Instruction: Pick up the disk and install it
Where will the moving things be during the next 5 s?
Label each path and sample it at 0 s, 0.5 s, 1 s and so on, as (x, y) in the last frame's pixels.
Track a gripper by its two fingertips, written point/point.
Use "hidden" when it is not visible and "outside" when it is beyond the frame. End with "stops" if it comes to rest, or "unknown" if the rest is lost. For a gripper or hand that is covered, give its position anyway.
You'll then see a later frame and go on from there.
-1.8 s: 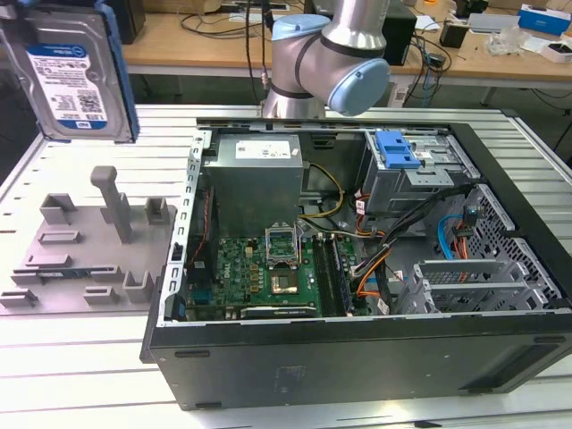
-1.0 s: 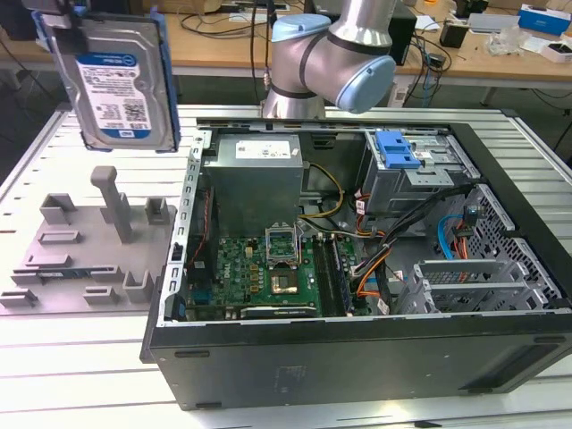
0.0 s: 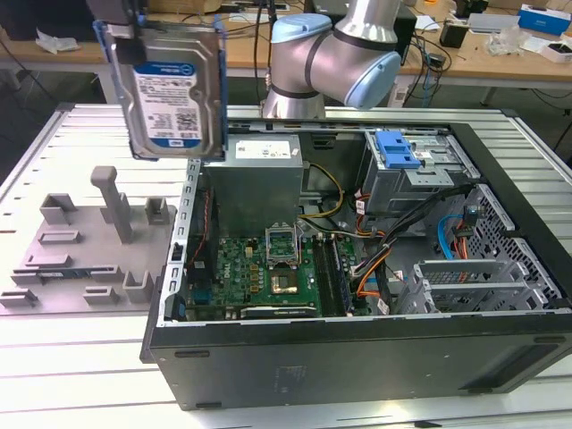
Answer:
hard disk in blue caddy: (169, 93) (194, 97) (219, 102) (248, 108) (282, 113) (319, 118) (351, 122) stops
gripper: (143, 50)/(136, 61) (171, 55)/(166, 67) (196, 59)/(193, 71) (224, 64)/(222, 76) (258, 69)/(258, 82) (303, 75)/(305, 88) (325, 78)/(329, 92) stops

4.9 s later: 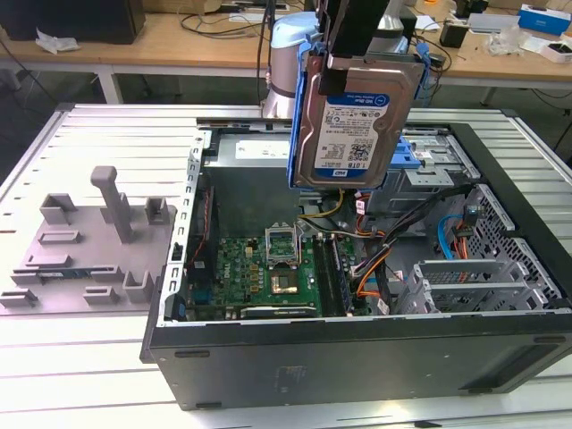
hard disk in blue caddy: (353, 122) (354, 122) (354, 121) (354, 121) (356, 122) (363, 132) (371, 141) (385, 151) (403, 162) (420, 173) (437, 182)
gripper: (325, 78)/(329, 92) (325, 78)/(329, 92) (326, 78)/(330, 92) (326, 76)/(330, 90) (328, 79)/(332, 94) (331, 86)/(335, 101) (340, 99)/(345, 116) (360, 109)/(366, 128) (377, 120)/(384, 140) (393, 131)/(402, 151) (410, 140)/(420, 162)

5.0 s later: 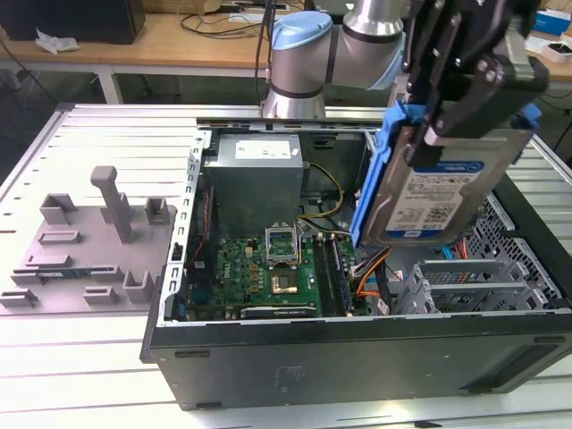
hard disk in blue caddy: (437, 182) (461, 189) (485, 194) (505, 200) (520, 205) (522, 206) (520, 208) (518, 211) (517, 214) (515, 217) (514, 220)
gripper: (410, 140)/(420, 162) (430, 146)/(441, 168) (466, 153)/(479, 175) (494, 159)/(509, 181) (502, 164)/(517, 187) (503, 165)/(518, 187) (500, 166)/(516, 189) (499, 169)/(514, 192) (498, 174)/(513, 196) (497, 178)/(512, 200) (495, 181)/(510, 204)

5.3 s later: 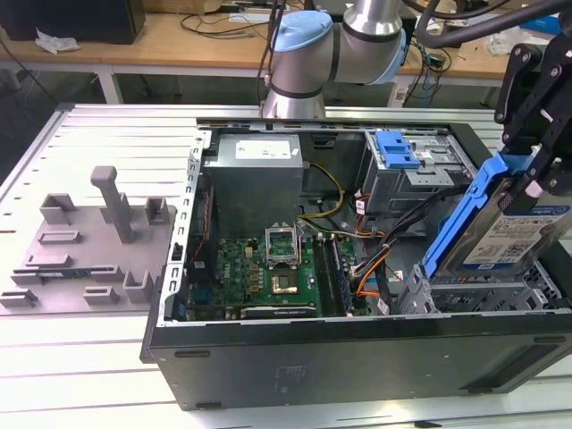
hard disk in blue caddy: (513, 222) (509, 228) (504, 234) (498, 241) (491, 250) (481, 263) (470, 276) (459, 290) stops
gripper: (494, 183)/(509, 206) (490, 190)/(504, 213) (485, 198)/(499, 221) (480, 209)/(492, 232) (475, 219)/(487, 242) (470, 226)/(483, 252) (468, 222)/(486, 256) (467, 215)/(490, 261) stops

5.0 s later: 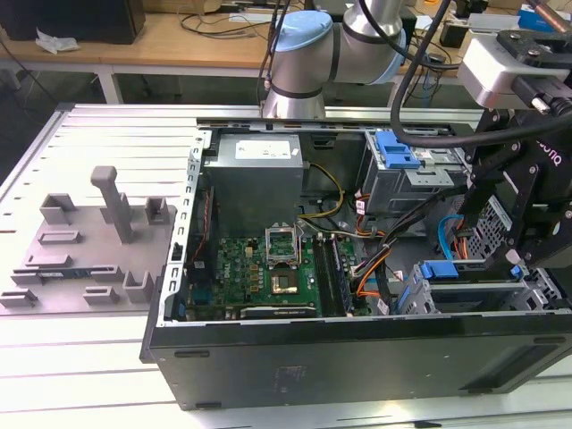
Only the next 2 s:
gripper: (466, 212)/(492, 263) (466, 212)/(492, 263) (463, 211)/(491, 257) (458, 207)/(489, 245) (448, 192)/(476, 224)

